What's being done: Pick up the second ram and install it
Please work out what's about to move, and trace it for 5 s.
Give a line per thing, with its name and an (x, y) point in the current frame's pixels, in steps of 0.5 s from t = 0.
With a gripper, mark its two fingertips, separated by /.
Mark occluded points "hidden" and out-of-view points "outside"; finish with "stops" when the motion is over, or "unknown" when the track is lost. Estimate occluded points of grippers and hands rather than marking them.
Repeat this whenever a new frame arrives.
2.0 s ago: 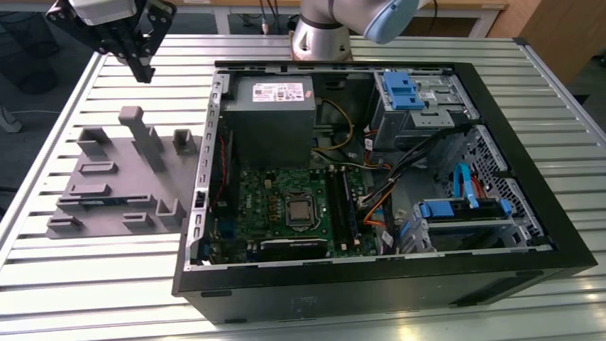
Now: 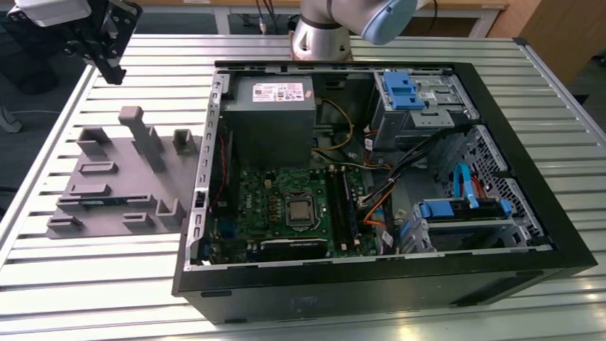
gripper: (118, 81)/(117, 81) (110, 84)/(109, 84) (98, 89)/(98, 89) (84, 93)/(84, 93) (67, 96)/(67, 96) (51, 98)/(50, 98) stops

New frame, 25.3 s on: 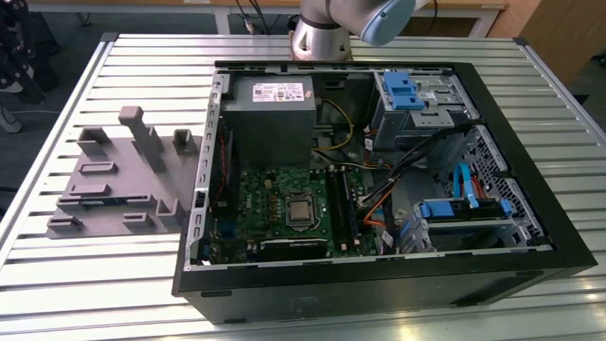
gripper: (34, 103)/(33, 103) (33, 103)/(33, 103) (36, 101)/(32, 107) (44, 100)/(32, 117) (48, 104)/(36, 123) (51, 107)/(39, 126) (53, 110)/(42, 129) (55, 113)/(44, 131) stops

